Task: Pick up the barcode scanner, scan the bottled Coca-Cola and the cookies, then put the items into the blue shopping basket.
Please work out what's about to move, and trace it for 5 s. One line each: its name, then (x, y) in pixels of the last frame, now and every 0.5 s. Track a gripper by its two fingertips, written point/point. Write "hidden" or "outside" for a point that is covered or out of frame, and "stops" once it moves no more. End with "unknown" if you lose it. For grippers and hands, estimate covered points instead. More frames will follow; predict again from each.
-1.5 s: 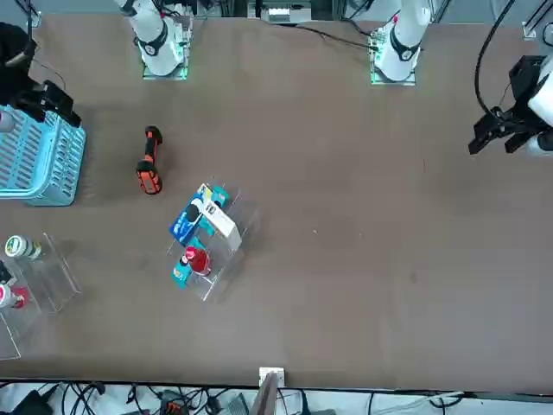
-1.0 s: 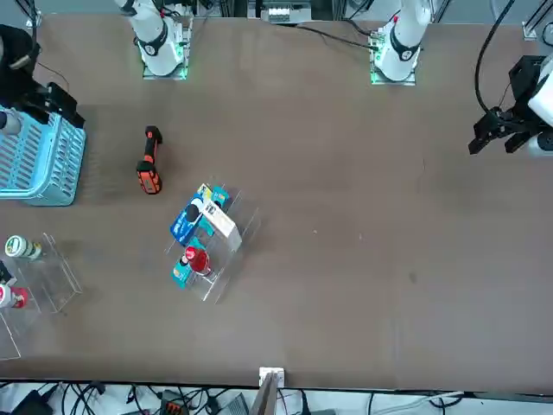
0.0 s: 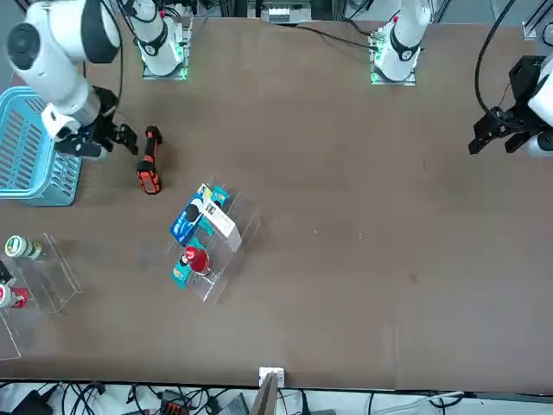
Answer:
orange and black barcode scanner: (149, 163) (149, 163) (149, 163) (149, 163) (148, 162) (138, 159) (124, 158) (131, 166) (142, 181) (153, 193) (164, 204)
left gripper: (137, 154)/(132, 141) (147, 155)/(138, 146) (157, 157)/(144, 151) (167, 161)/(145, 156) (157, 160)/(147, 157) (148, 157)/(137, 153) (136, 156)/(126, 148) (143, 164)/(137, 155) (153, 180)/(149, 171) (162, 193)/(159, 183) (171, 205)/(170, 196)

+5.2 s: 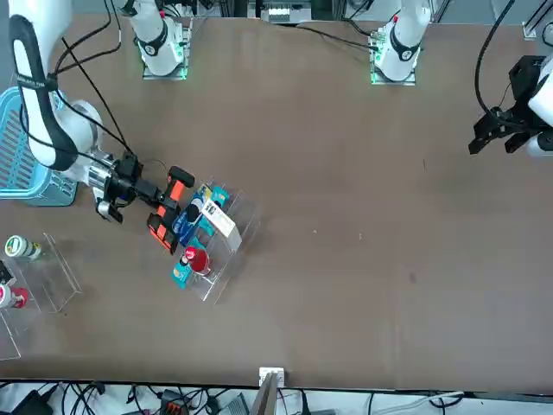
orange and black barcode scanner: (169, 210) (173, 214) (180, 214) (184, 212) (185, 206) (187, 188) (196, 170) (194, 169) (191, 168) (177, 170) (156, 174)
left gripper: (176, 212)/(175, 202) (180, 215)/(180, 206) (186, 215)/(185, 205) (190, 213)/(189, 204) (191, 207)/(191, 197) (194, 188)/(193, 180) (203, 171)/(202, 162) (202, 170)/(201, 160) (199, 169)/(198, 159) (186, 171)/(185, 161) (165, 174)/(164, 164)

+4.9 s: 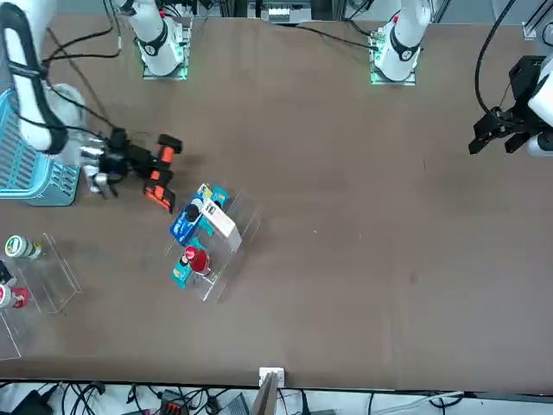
orange and black barcode scanner: (162, 174) (141, 174) (121, 175) (125, 170) (135, 164) stops
left gripper: (170, 174)/(169, 164) (151, 173)/(148, 165) (132, 173)/(127, 165) (136, 168)/(129, 161) (145, 162)/(135, 156) (145, 163)/(132, 156) (137, 169)/(124, 159) (121, 185)/(114, 171) (143, 214)/(136, 191) (165, 253)/(159, 230) (177, 264)/(172, 239)

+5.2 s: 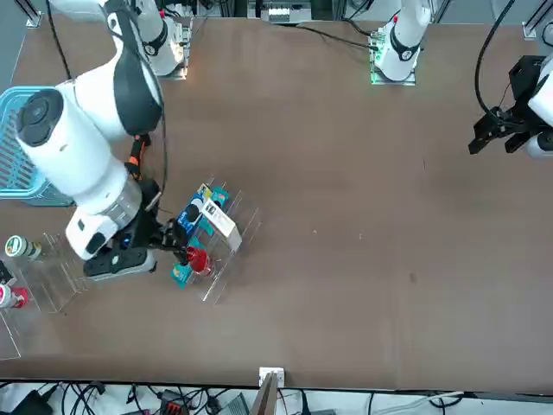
red Coca-Cola bottle: (199, 261) (199, 261) (199, 261) (199, 261) (200, 261) (195, 260) (130, 240) (50, 193) (13, 145) (13, 133) (21, 143)
left gripper: (186, 264)/(181, 239) (207, 255)/(189, 242) (208, 253)/(186, 247) (203, 253)/(185, 250) (197, 253)/(186, 252) (191, 253)/(180, 250) (121, 236)/(121, 228) (37, 205)/(45, 195) outside (0, 129)/(3, 119) (5, 139)/(14, 131)

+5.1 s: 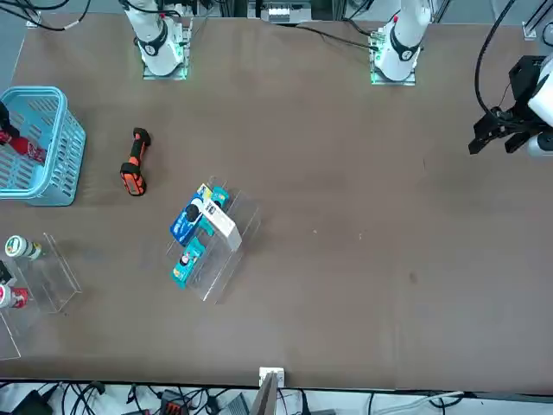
left gripper: (7, 143)/(17, 135) (5, 149)/(22, 138) (1, 149)/(18, 136) (0, 147)/(6, 136) (45, 177)/(72, 157) (105, 198)/(134, 176) (163, 212)/(185, 192) (209, 222)/(226, 202) (216, 218)/(237, 199) (214, 224)/(236, 207) (215, 223)/(226, 214)

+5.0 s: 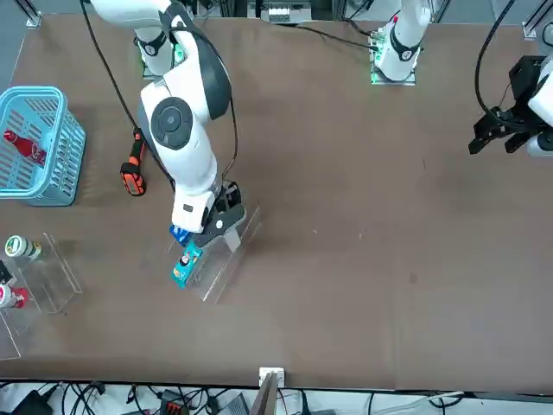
white cookie box: (222, 225) (184, 222) (145, 220) (67, 174) (25, 128) (14, 109) (18, 116) (25, 131) (38, 144) (47, 152) (47, 152)
left gripper: (215, 223)/(226, 214) (176, 219)/(187, 210) (136, 215)/(148, 206) (56, 169)/(67, 163) (11, 123)/(14, 115) (0, 105)/(6, 98) (4, 113)/(13, 108) (15, 128)/(25, 124) (17, 137)/(34, 133) (10, 139)/(31, 134) (0, 138)/(19, 133)

